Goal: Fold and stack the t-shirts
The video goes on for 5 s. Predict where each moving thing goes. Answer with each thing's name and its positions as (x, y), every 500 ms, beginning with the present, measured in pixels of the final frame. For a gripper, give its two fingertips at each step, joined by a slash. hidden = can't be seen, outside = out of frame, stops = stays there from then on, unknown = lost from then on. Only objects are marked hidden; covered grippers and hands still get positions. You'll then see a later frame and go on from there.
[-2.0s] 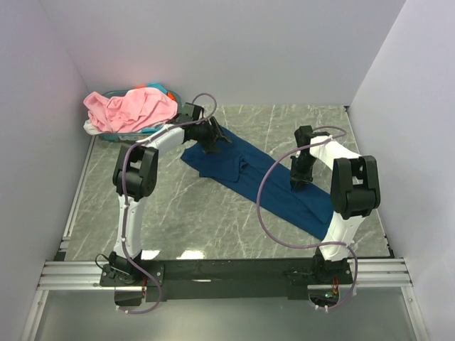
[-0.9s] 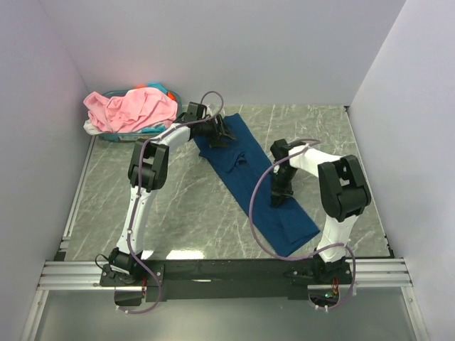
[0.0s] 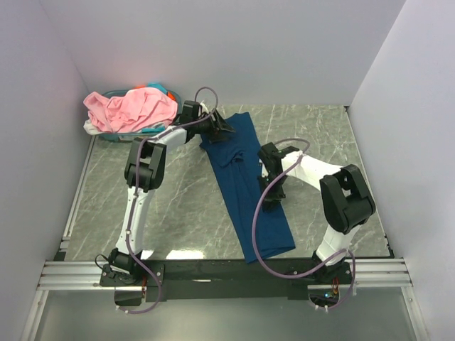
navy blue t-shirt with cartoon print: (247, 186) (246, 187) (239, 185) (236, 181) stops
robot's left gripper: (228, 139)/(235, 132) (225, 145)/(232, 137) (227, 142)/(234, 134) (229, 134)/(235, 126) (225, 117)/(234, 110) (214, 186)/(228, 184) (204, 228)/(218, 227) (211, 237)/(225, 236) (214, 240)/(227, 239) (208, 244)/(219, 242) (215, 249)/(217, 249)
robot's right gripper: (264, 211)/(266, 211) (256, 218)/(258, 218) (242, 218)/(245, 218) (238, 211)/(241, 211) (253, 216)/(259, 216) (255, 237)/(262, 236) (252, 245)/(259, 243) (251, 245)/(258, 244) (255, 246)/(256, 246) (258, 246)/(260, 245) (259, 246)/(260, 245)

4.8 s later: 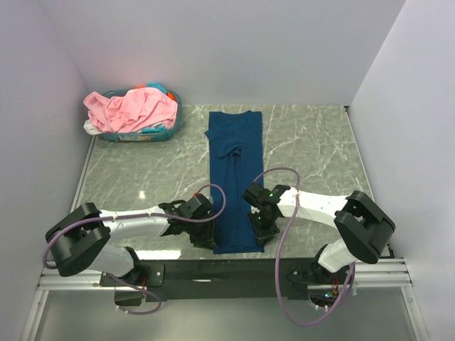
navy blue t-shirt with cartoon print: (237, 181) (237, 182) (237, 183) (237, 184) (237, 184) (237, 184) (236, 184) (235, 182) (235, 172) (235, 164) (235, 157)
robot's left gripper: (213, 248)/(219, 247) (217, 250)/(217, 250) (216, 251)/(216, 251) (215, 252)/(215, 252) (214, 252)/(214, 252) (214, 252)/(214, 252) (214, 252)/(214, 252) (208, 248)/(208, 248) (208, 225)/(208, 225) (212, 192)/(212, 192) (216, 163)/(216, 163)
robot's right gripper: (258, 246)/(260, 245) (261, 245)/(262, 245) (266, 249)/(267, 249) (270, 252)/(272, 252) (262, 249)/(270, 247) (259, 252)/(267, 250) (264, 252)/(264, 252) (262, 246)/(262, 246) (262, 225)/(262, 225) (260, 195)/(260, 195) (260, 166)/(260, 166)

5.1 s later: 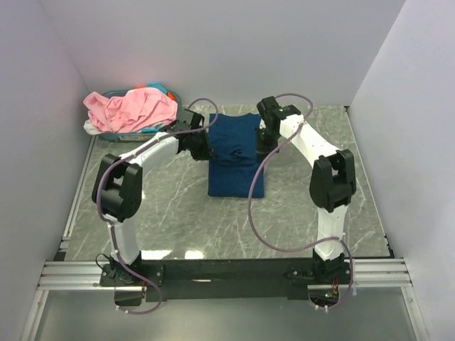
robot's left gripper: (215, 158)/(215, 158) (212, 161)/(214, 159) (205, 162)/(215, 157) (224, 178)/(233, 175) (223, 193)/(232, 191) (224, 195)/(233, 193) (223, 195)/(234, 194) (215, 174)/(227, 172) (205, 188)/(215, 185) stops
robot's right gripper: (259, 161)/(259, 161) (257, 156)/(257, 156) (253, 153)/(259, 153) (238, 166)/(243, 166) (236, 170)/(241, 170) (233, 151)/(239, 152) (255, 135)/(260, 137) (264, 171)/(270, 173) (258, 192)/(264, 193) (260, 192)/(265, 193) (260, 196)/(261, 196)

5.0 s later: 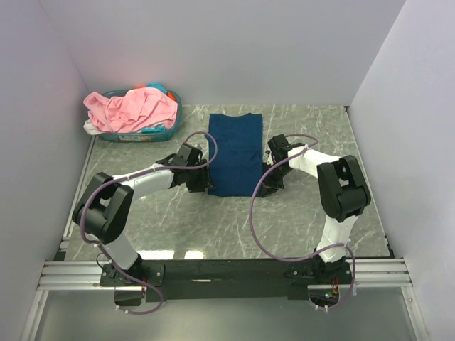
navy blue t-shirt with cartoon print: (235, 155) (235, 155) (235, 155) (236, 157) (236, 164) (238, 170) (239, 172) (240, 169) stops
robot's left gripper: (206, 190)/(215, 187) (208, 193)/(213, 191) (211, 192)/(211, 192) (210, 193)/(210, 193) (210, 200)/(210, 200) (207, 201)/(207, 201) (211, 181)/(211, 181) (214, 158)/(214, 158) (210, 153)/(210, 153) (209, 149)/(209, 149) (200, 154)/(211, 147)
robot's right gripper: (260, 196)/(261, 196) (260, 196)/(260, 196) (260, 196)/(260, 196) (262, 197)/(262, 197) (266, 201)/(266, 201) (275, 203)/(275, 203) (276, 182)/(276, 182) (273, 150)/(273, 150) (265, 138)/(265, 138) (261, 140)/(261, 140) (253, 137)/(270, 141)

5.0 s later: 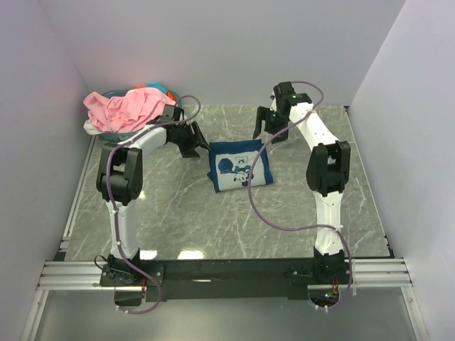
navy blue t-shirt with cartoon print: (240, 166) (240, 166) (240, 166) (240, 166) (240, 166) (243, 164) (247, 163) (270, 152) (300, 140) (321, 134) (325, 132)
robot's left gripper: (200, 156)/(210, 149) (210, 168)/(220, 163) (209, 171)/(219, 165) (211, 175)/(218, 171) (213, 175)/(216, 174) (214, 175)/(217, 174) (213, 175)/(223, 169) (210, 171)/(221, 166) (208, 170)/(219, 164) (207, 171)/(218, 166) (204, 168)/(215, 162)
robot's right gripper: (254, 138)/(271, 142) (262, 150)/(277, 156) (260, 159)/(274, 164) (260, 162)/(272, 166) (258, 163)/(269, 168) (258, 164)/(261, 166) (262, 164)/(262, 164) (292, 149)/(293, 149) (324, 141)/(324, 141) (346, 134)/(346, 134) (343, 129)/(361, 133)

